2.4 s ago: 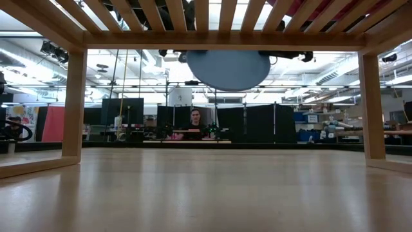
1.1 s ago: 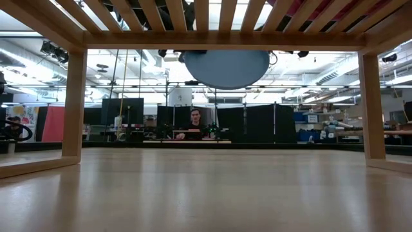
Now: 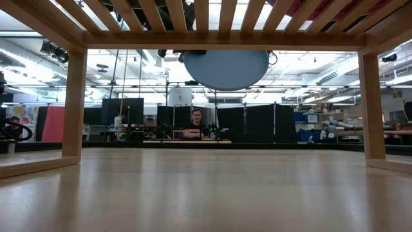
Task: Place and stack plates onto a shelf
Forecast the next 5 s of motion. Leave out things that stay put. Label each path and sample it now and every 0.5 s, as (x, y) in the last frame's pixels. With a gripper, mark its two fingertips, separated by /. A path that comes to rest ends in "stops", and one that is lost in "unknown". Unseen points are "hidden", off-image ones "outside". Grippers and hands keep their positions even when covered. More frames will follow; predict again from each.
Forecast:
blue plate: (226, 61) (219, 25) (215, 3) hidden hidden hidden hidden hidden hidden hidden hidden

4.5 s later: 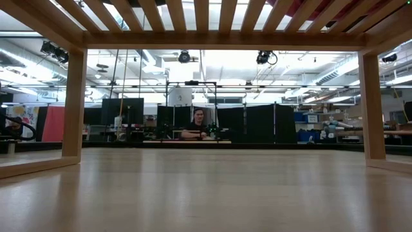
left gripper: outside outside outside (98, 20)/(94, 17) (105, 34)/(101, 30) (106, 48)/(102, 44) (108, 53)/(104, 48) (111, 58)/(106, 52) stops
right gripper: outside outside outside outside outside outside outside (317, 50)/(323, 42) (316, 55)/(322, 46) (314, 62)/(320, 54) (313, 64)/(320, 55)

